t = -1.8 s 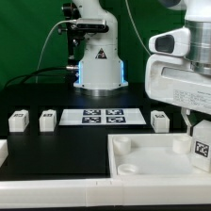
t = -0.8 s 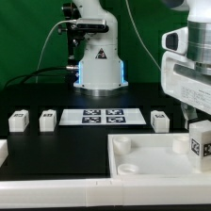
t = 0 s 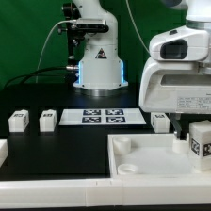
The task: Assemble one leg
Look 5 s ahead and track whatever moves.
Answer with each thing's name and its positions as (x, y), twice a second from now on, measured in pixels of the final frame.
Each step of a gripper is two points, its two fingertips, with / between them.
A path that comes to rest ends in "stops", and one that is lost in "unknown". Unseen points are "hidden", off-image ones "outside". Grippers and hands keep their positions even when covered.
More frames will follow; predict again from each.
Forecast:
gripper: (187, 141)/outside (188, 144)/outside (199, 142)/outside (197, 141)/outside (196, 139)/outside (199, 137)/outside (199, 137)/outside (186, 136)/outside (185, 141)/outside (186, 146)/outside (194, 145)/outside

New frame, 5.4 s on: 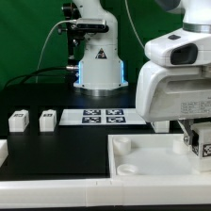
white table leg with tags: (203, 149) (205, 149) stops
gripper: (196, 144)/outside (196, 141)/outside (204, 139)/outside (207, 138)/outside (197, 135)/outside (191, 136)/outside (186, 143)/outside (191, 145)/outside (197, 145)/outside (199, 143)/outside (204, 141)/outside

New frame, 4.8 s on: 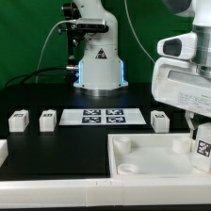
white square tabletop: (162, 159) (162, 157) (162, 159) (162, 159) (162, 159) (162, 159) (162, 159) (162, 159) (162, 156) (162, 153) (162, 150)
gripper: (202, 141)/outside (206, 141)/outside (200, 137)/outside (190, 139)/outside (186, 145)/outside (188, 148)/outside (198, 147)/outside (198, 146)/outside (198, 143)/outside (204, 140)/outside (209, 139)/outside

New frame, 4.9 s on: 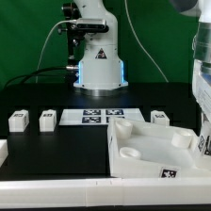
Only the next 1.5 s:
white table leg with tags: (209, 147) (208, 148) (203, 150) (203, 150)
white square tabletop: (162, 151) (161, 152) (160, 160) (160, 160)

